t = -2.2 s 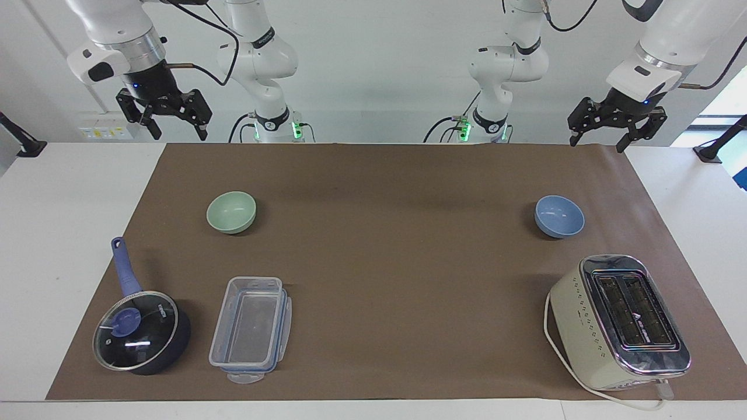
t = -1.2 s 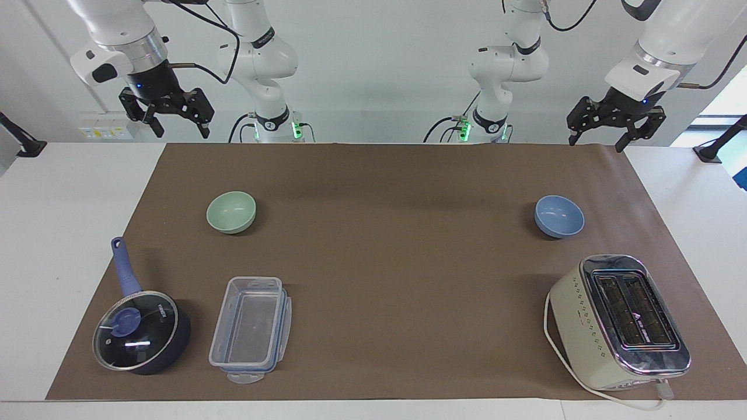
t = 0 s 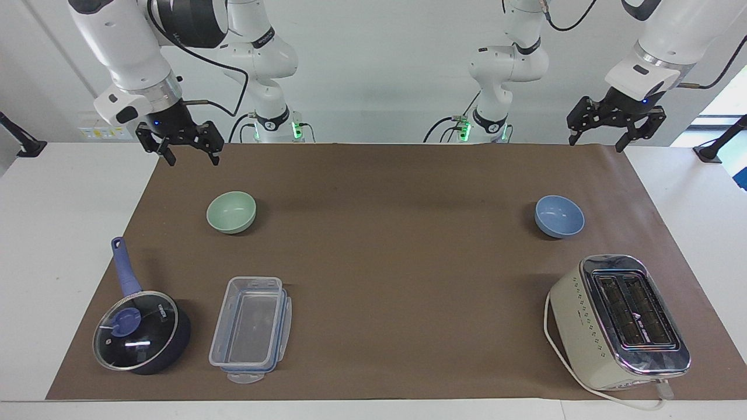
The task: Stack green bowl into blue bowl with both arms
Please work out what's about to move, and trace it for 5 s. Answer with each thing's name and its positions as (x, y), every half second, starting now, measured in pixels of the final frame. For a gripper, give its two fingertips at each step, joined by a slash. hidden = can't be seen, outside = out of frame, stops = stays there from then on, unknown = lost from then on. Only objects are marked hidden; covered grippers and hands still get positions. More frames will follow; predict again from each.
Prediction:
robot's left gripper: (575, 143)/(618, 148) (575, 143)/(618, 148) (575, 142)/(618, 148) (575, 142)/(618, 148) (576, 143)/(619, 148) (584, 143)/(627, 148) (599, 147)/(642, 154) (611, 163)/(649, 173) (607, 186)/(638, 198) (595, 204)/(623, 215) (586, 211)/(612, 221)
robot's right gripper: (175, 162)/(215, 162) (184, 180)/(223, 179) (189, 187)/(226, 187) (191, 199)/(227, 198) (193, 203)/(228, 203) (194, 208)/(229, 208) (195, 208)/(229, 208) (193, 216)/(227, 215) (191, 222)/(222, 221) (195, 223)/(222, 221) (210, 222)/(213, 222)

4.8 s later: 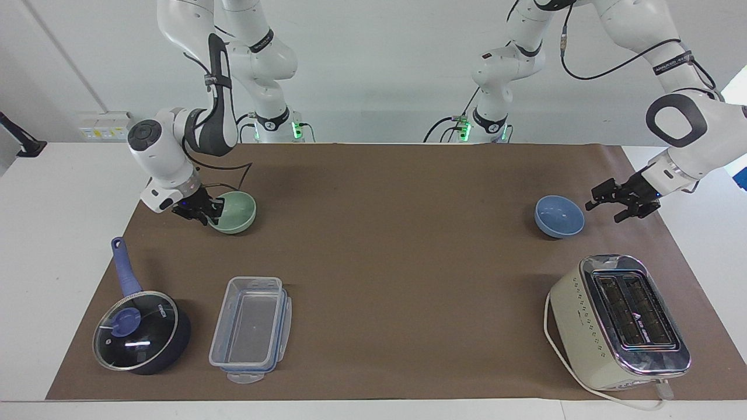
green bowl: (231, 212) (231, 215) (225, 210) (224, 204) (224, 198) (224, 198) (225, 198) (228, 198) (229, 197) (239, 197) (261, 194)
blue bowl: (559, 217) (559, 217) (559, 217) (559, 217) (559, 217) (558, 216) (556, 213) (546, 208) (495, 204) (427, 205) (390, 205)
robot's left gripper: (590, 209)/(617, 220) (578, 214)/(603, 224) (574, 217)/(599, 226) (571, 219)/(592, 227) (574, 222)/(586, 226) (573, 221)/(581, 224) (576, 221)/(577, 222) (574, 213)/(576, 214) (518, 212)/(519, 212) (442, 207)/(443, 208) (412, 207)/(413, 207)
robot's right gripper: (205, 224)/(217, 223) (207, 218)/(209, 218) (200, 214)/(202, 214) (198, 207)/(200, 207) (198, 203)/(200, 202) (198, 202)/(200, 202) (199, 202)/(200, 202) (202, 203)/(204, 202) (202, 203)/(204, 202) (211, 203)/(213, 202) (235, 200)/(236, 199)

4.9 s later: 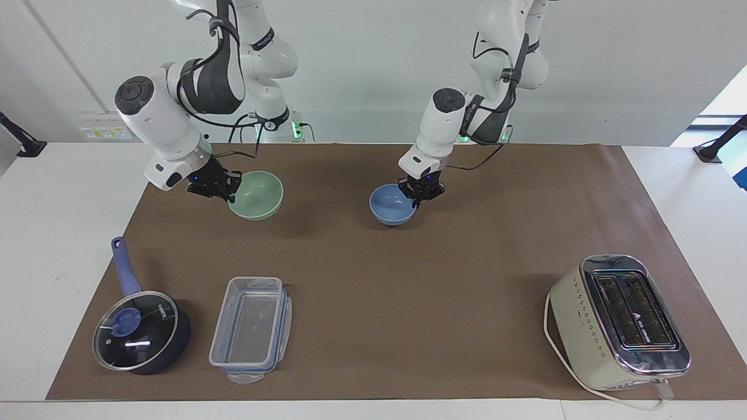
green bowl: (256, 195) (276, 191) (287, 189) (313, 187) (357, 186) (382, 189) (385, 195) stops
robot's left gripper: (413, 207)/(415, 208) (403, 207)/(405, 207) (396, 206)/(414, 208) (415, 203)/(447, 205) (477, 184)/(514, 190) (537, 160)/(578, 167) (558, 157)/(601, 164) (559, 157)/(602, 164) (564, 157)/(606, 162) stops
robot's right gripper: (230, 201)/(232, 201) (252, 196)/(254, 196) (260, 195)/(262, 194) (288, 191)/(289, 191) (334, 188)/(335, 188) (357, 192)/(359, 192) (362, 196)/(364, 195) (365, 203)/(366, 203) (363, 204)/(364, 204) (361, 202)/(362, 202) (356, 201)/(370, 200)

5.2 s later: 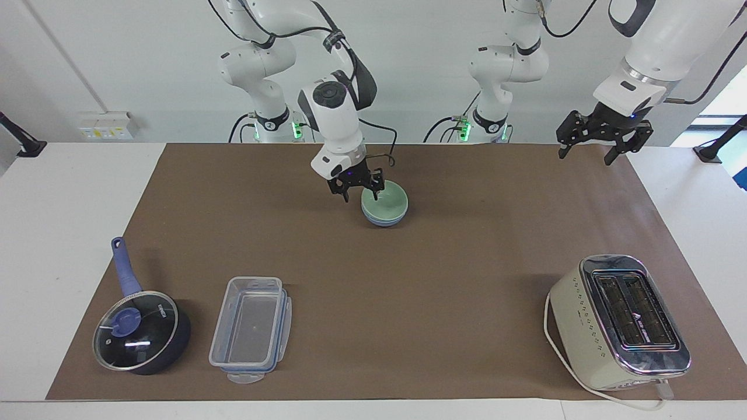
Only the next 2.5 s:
robot's right gripper: (350, 201)/(374, 199) (290, 200)/(325, 198) (214, 181)/(251, 180) (155, 146)/(196, 150) (154, 135)/(195, 140) (154, 130)/(196, 133)

